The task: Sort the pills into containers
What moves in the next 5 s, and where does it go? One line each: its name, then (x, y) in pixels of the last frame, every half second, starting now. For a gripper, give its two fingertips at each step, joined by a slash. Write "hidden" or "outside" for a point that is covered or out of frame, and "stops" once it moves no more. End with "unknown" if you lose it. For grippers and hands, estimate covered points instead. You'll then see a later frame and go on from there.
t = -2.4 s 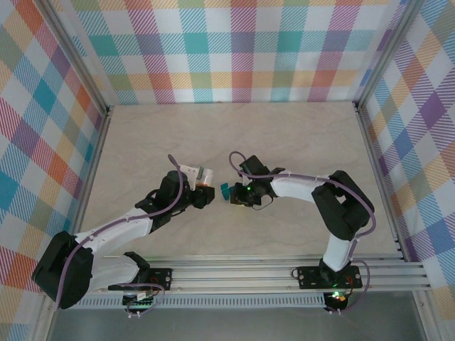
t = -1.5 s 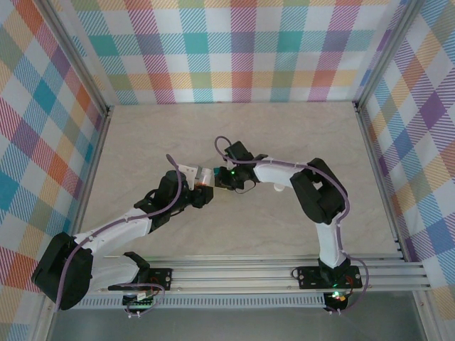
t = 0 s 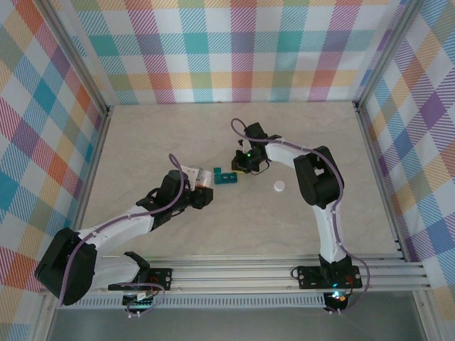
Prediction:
robot's right gripper: (232, 170)/(234, 170) (234, 176)/(235, 176) (232, 172)/(241, 174) (233, 175)/(246, 178) (233, 176)/(247, 177) stops

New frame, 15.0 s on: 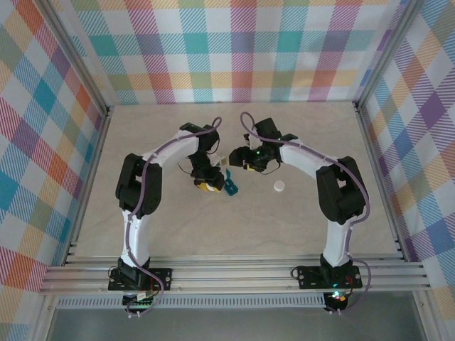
robot's left gripper: (209, 191)/(218, 192) (207, 191)/(216, 193) (207, 191)/(216, 192) (207, 191)/(216, 192) (207, 193)/(215, 194) (205, 192)/(214, 193) (205, 189)/(213, 191) (205, 190)/(214, 192) (205, 192)/(214, 194) (202, 198)/(211, 200) (201, 197)/(211, 199)
robot's right gripper: (231, 164)/(244, 167) (231, 160)/(237, 164) (233, 164)/(235, 166) (227, 173)/(228, 174) (227, 175)/(229, 177) (236, 166)/(239, 168) (238, 173)/(241, 175) (231, 173)/(234, 175) (223, 177)/(226, 179) stops

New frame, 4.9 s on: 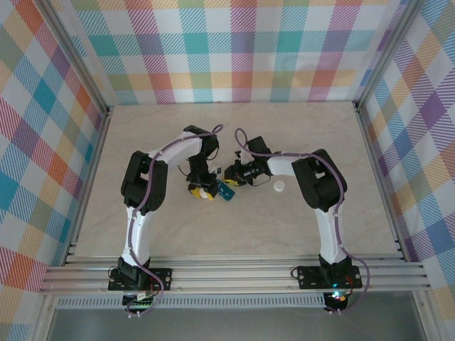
white pill bottle with orange label: (208, 189) (211, 180) (210, 181) (210, 182) (211, 182) (209, 173) (202, 159) (191, 146) stops
teal pill organizer: (224, 189) (223, 188) (224, 190) (224, 190) (224, 190) (224, 190) (224, 190) (224, 190) (224, 190) (227, 194) (231, 196)
small white pill: hidden hidden hidden hidden hidden hidden (218, 185) hidden hidden (220, 192) (224, 198)
robot's left gripper: (201, 198)/(210, 200) (204, 189)/(213, 191) (203, 190)/(213, 192) (204, 191)/(213, 193) (203, 192)/(213, 194) (203, 189)/(212, 191) (197, 167)/(207, 169) (186, 158)/(196, 160) stops
robot's right gripper: (222, 180)/(225, 182) (225, 179)/(228, 181) (234, 176)/(241, 181) (229, 188)/(240, 191) (229, 186)/(239, 189) (233, 184)/(246, 187) (227, 198)/(244, 194) (216, 193)/(233, 186) (220, 195)/(231, 189) (227, 204)/(234, 198) (234, 210)/(247, 199)

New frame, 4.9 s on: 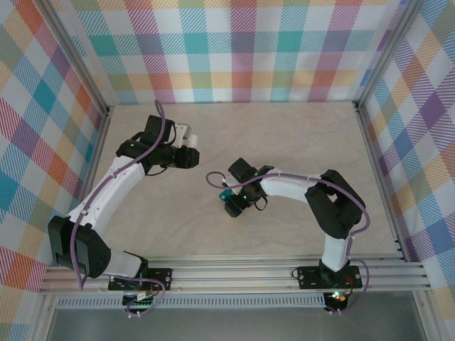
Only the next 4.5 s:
white pill bottle with orange label: (191, 145) (191, 147) (200, 148) (217, 150) (233, 152) (236, 150) (236, 148) stops
robot's left gripper: (186, 157)/(196, 158) (187, 159)/(197, 160) (200, 159)/(208, 161) (228, 158)/(235, 163) (239, 159)/(245, 165) (240, 157)/(247, 163) (239, 156)/(246, 161) (236, 155)/(243, 160) (232, 152)/(242, 159) (233, 151)/(242, 157)
robot's right gripper: (232, 211)/(244, 199) (245, 202)/(259, 194) (239, 177)/(255, 174) (243, 142)/(253, 149) (243, 140)/(249, 147) (237, 146)/(243, 151) (238, 145)/(240, 147) (237, 143)/(240, 146) stops

